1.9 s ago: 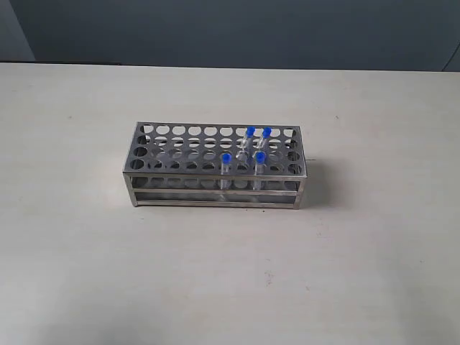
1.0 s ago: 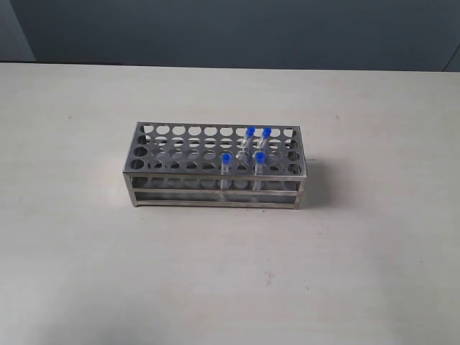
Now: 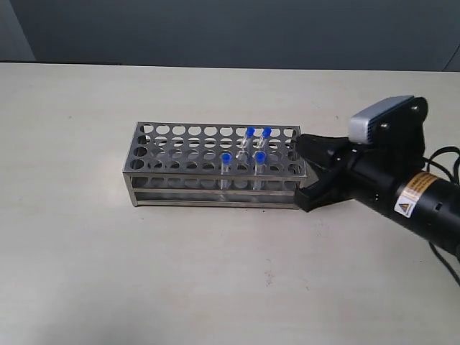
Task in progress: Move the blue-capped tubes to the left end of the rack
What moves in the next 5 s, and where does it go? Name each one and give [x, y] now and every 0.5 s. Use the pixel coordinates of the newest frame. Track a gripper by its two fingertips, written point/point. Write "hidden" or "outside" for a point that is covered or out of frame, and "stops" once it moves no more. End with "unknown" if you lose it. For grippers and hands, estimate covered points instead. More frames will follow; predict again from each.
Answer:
blue-capped clear tube: [258, 175] [258, 175] [259, 175] [259, 157] [230, 94] [146, 83] [142, 108] [139, 114] [140, 120] [143, 134] [147, 141]
robot's right gripper: [298, 142]/[298, 142] [252, 162]/[272, 147] [245, 164]/[262, 152] [248, 155]/[255, 150] [228, 41]/[237, 34] [119, 72]/[126, 65] [119, 99]/[125, 92] [118, 98]/[124, 91] [121, 109]/[127, 103] [125, 128]/[130, 122] [122, 106]/[141, 86]

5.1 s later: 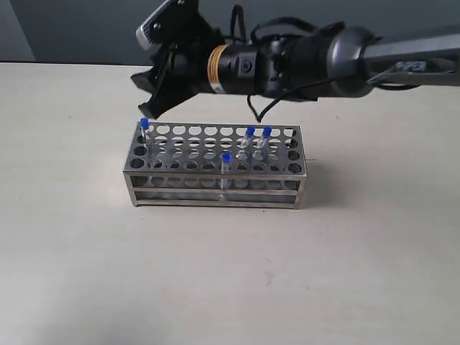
blue-capped clear tube: [225, 176] [225, 176] [225, 176] [225, 176] [225, 176] [215, 111] [161, 68] [146, 91] hidden hidden hidden
robot's right gripper: [133, 82]/[154, 61] [224, 67]/[245, 53] [213, 137]/[231, 123] [218, 149]/[235, 133] [215, 170]/[232, 157] [203, 92]/[210, 87] [143, 59]/[149, 52] [127, 81]/[133, 75] [131, 105]/[137, 98] [130, 115]/[143, 102] [151, 62]/[167, 50]

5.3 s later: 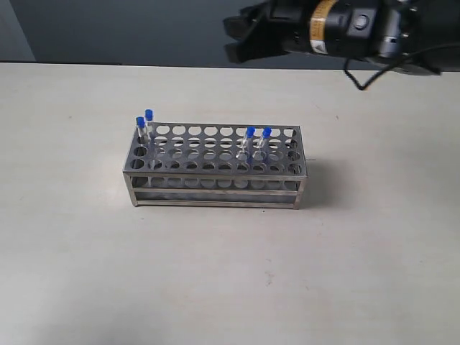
blue-capped clear tube: [260, 148] [260, 148] [260, 148] [261, 146] [262, 144] [265, 126] [208, 112] [142, 124] [143, 135] [141, 145] [144, 150]
robot's right gripper: [233, 33]/[251, 23] [266, 112]/[281, 106] [261, 121]/[276, 115] [249, 141]/[263, 131] [251, 146]/[264, 138] [262, 118]/[270, 113] [159, 78]/[166, 69] [131, 117]/[137, 109] [133, 132]/[139, 124] [123, 137]/[132, 126] [151, 97]/[163, 84]

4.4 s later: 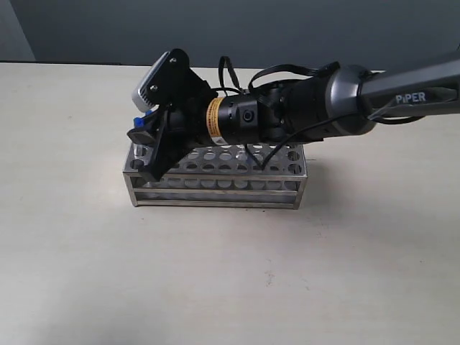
blue-capped clear tube: [140, 144] [143, 149] [146, 154] [147, 155] [147, 155] [147, 155] [147, 155] hidden hidden hidden [147, 155]
blue-capped clear tube: [244, 147] [244, 147] [244, 147] [244, 147] [245, 144] [224, 131] [135, 123] [136, 143] [136, 155] [137, 161] [138, 165]
robot's right gripper: [127, 138]/[134, 130] [132, 122]/[143, 110] [243, 80]/[256, 74] [237, 132]/[258, 120] [242, 137]/[249, 133] [235, 92]/[242, 87] [116, 119]/[124, 110] [119, 137]/[126, 128] [122, 151]/[130, 141] [125, 134]/[137, 120] outside

